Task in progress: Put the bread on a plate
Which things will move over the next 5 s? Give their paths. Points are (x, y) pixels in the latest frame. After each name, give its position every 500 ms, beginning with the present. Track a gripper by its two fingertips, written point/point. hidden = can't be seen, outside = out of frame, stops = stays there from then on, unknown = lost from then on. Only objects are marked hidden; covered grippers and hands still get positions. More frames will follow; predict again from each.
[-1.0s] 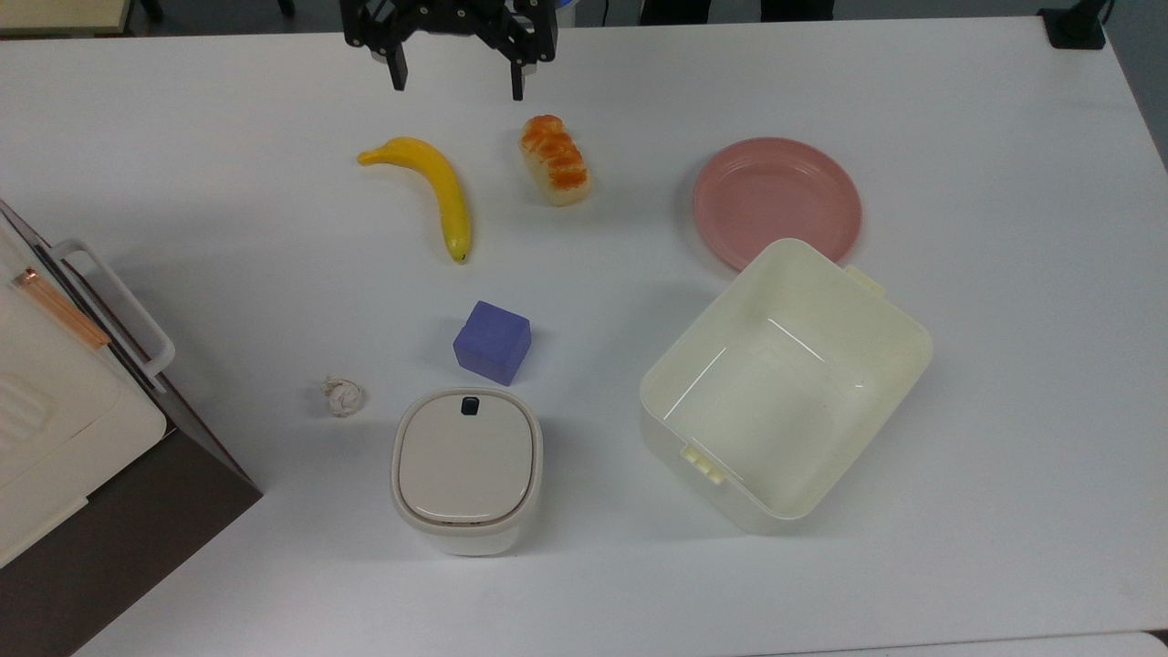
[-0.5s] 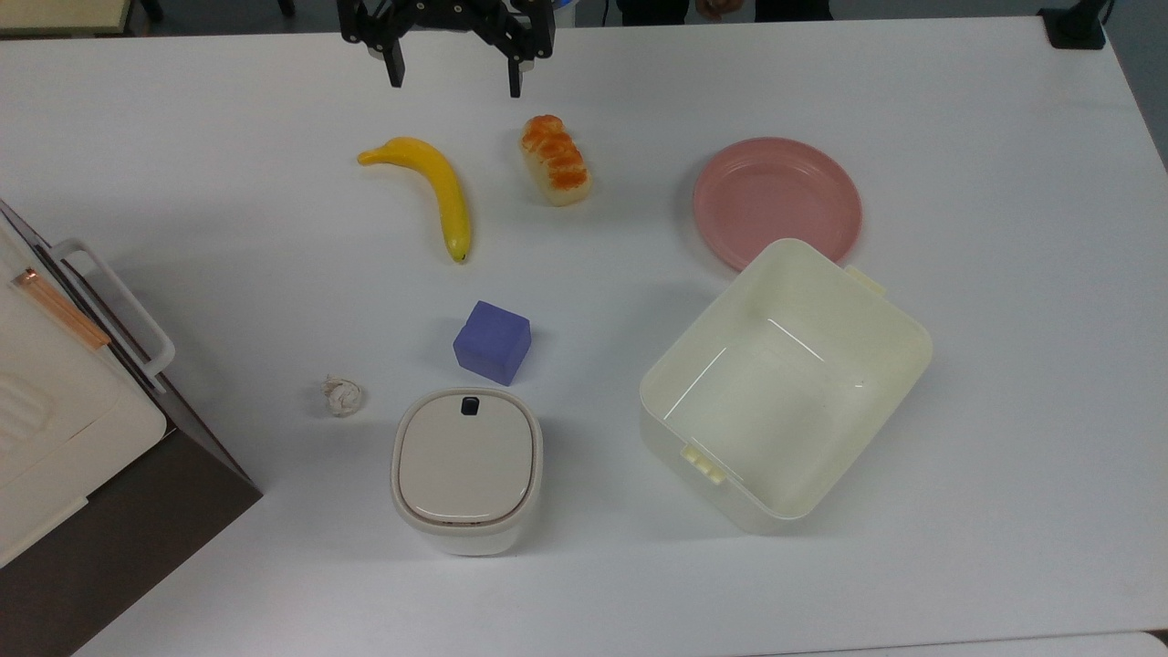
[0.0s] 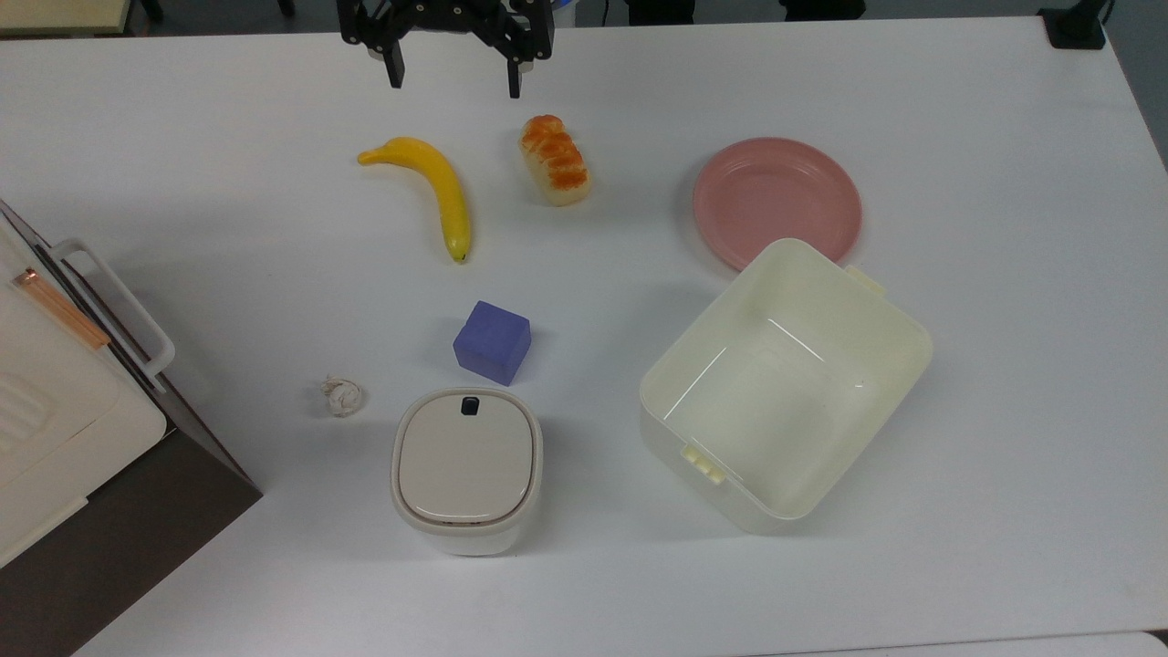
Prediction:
gripper: (403, 79)/(511, 88) (407, 71)/(513, 80) (452, 63)/(551, 62) (494, 74)/(583, 68) (534, 89)/(603, 75) (559, 136)/(625, 134) (555, 152)/(619, 153) (551, 158)/(614, 159) (531, 166)/(592, 168) (539, 174)/(558, 175) (547, 185)/(552, 185)

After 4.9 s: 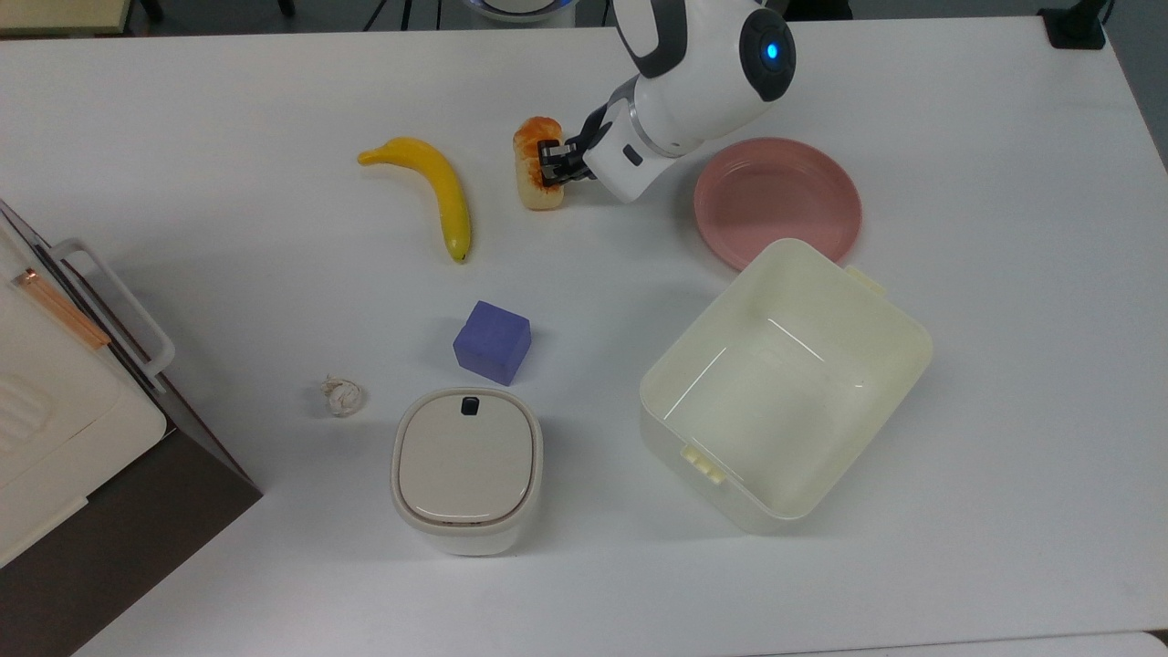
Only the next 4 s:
golden bread roll: (538, 162) (573, 175) (666, 191) (742, 180) (764, 205) (766, 219) stops
gripper: (547, 180)/(552, 180) (578, 170)/(582, 170) (670, 184)/(675, 185) (749, 186)/(753, 187) (747, 169)/(783, 176) (625, 151)/(709, 170) (404, 96)/(507, 110) (306, 42)/(409, 57) (355, 51)/(460, 60)

